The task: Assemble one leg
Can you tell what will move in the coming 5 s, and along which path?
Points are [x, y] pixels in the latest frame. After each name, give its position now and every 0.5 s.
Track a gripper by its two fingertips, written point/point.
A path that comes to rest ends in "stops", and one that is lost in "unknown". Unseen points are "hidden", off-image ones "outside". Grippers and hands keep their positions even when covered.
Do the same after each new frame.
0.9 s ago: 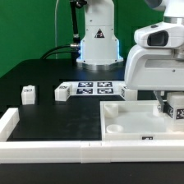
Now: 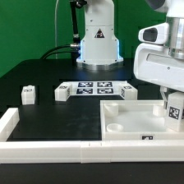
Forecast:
robot gripper: [168, 109]/[182, 116] [164, 109]/[182, 117] [161, 109]/[182, 116] [161, 112]/[182, 112] [166, 113]/[182, 111] [167, 112]/[182, 111] [165, 110]/[182, 114] [163, 107]/[182, 116] [162, 108]/[182, 115] [162, 110]/[182, 112] [163, 113]/[182, 108]

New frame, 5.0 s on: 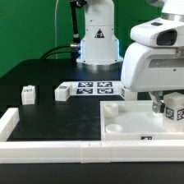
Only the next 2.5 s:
white square tabletop: [142, 123] [140, 123] [133, 118] [126, 115] [127, 120] [127, 120]
white table leg with tags: [175, 113] [173, 113] [164, 112] [156, 111] [156, 113] [156, 113]
robot gripper: [163, 113]/[182, 108] [165, 112]/[182, 110] [156, 109]/[174, 113] [146, 105]/[167, 115] [141, 101]/[170, 118] [141, 101]/[170, 118]

